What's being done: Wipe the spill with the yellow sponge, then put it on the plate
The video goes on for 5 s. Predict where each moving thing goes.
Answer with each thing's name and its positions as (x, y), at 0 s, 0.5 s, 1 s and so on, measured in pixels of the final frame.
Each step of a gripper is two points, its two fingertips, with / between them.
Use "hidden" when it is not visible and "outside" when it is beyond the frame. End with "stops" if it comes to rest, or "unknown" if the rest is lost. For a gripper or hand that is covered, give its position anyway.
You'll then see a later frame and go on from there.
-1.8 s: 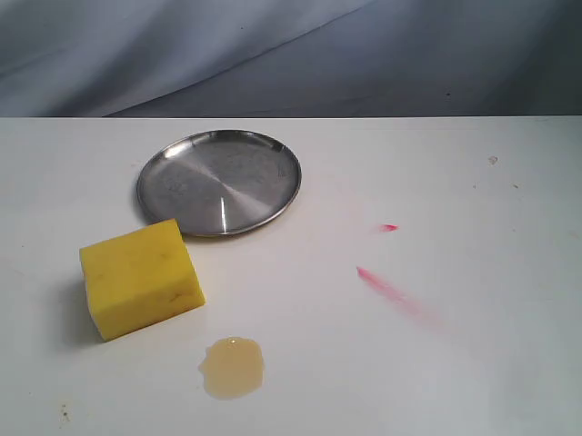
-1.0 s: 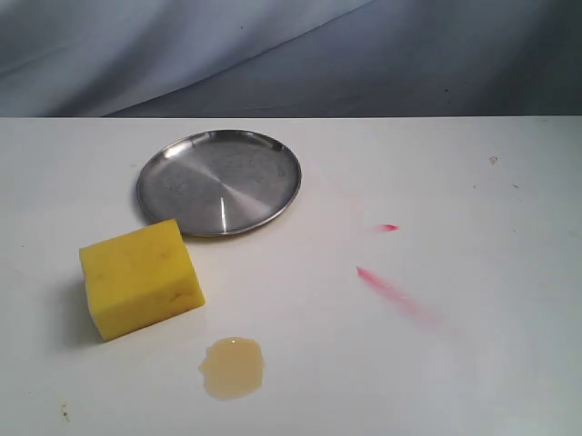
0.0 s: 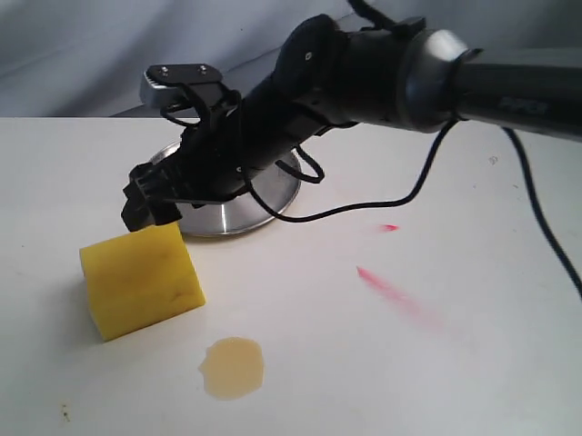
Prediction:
yellow sponge: (142, 279) (143, 278) (148, 284) (170, 312) (189, 333) (205, 348) (256, 348) (252, 355) (210, 357) (336, 315) (220, 362)
robot's right gripper: (125, 221)/(185, 201) (135, 270)/(188, 251) (154, 276)/(176, 269) (171, 253)/(188, 245) (222, 346)/(235, 335) (234, 364)/(244, 355) (253, 366)/(261, 356) (298, 350)/(306, 343) (201, 371)/(210, 363) (370, 319)/(378, 316) (239, 364)/(246, 357)

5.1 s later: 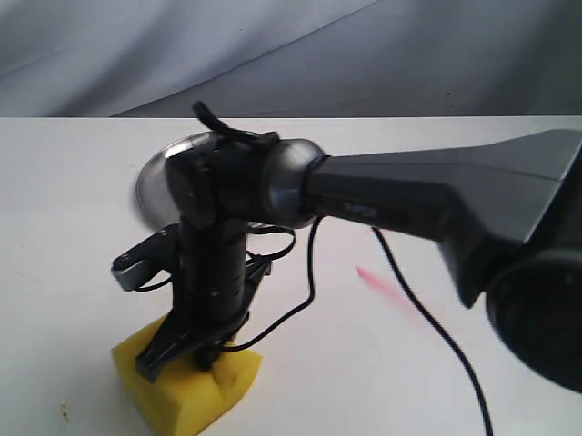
yellow sponge: (186, 374) (252, 333) (351, 337) (223, 323) (190, 160) (226, 153) (239, 158) (238, 169) stops
robot's right gripper: (202, 374)/(210, 366) (271, 332)/(278, 327) (395, 337)/(402, 333) (221, 338)/(229, 332) (218, 135)/(226, 134) (266, 146)/(272, 147) (256, 159)/(263, 161) (228, 148)/(265, 159) (301, 158)/(316, 157) (413, 194)/(413, 194) (511, 249)/(511, 249)

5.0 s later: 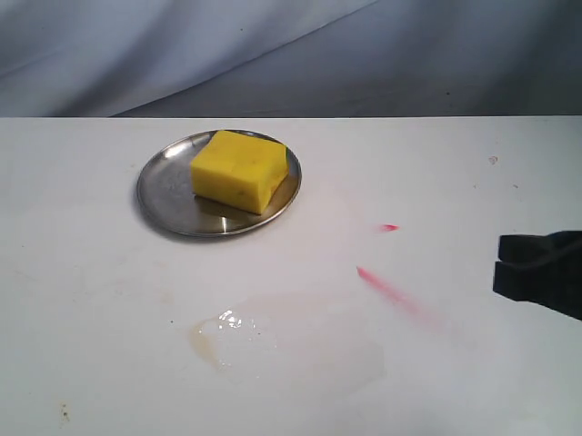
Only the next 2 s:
robot's right gripper: (511, 249)/(511, 249) outside outside outside outside

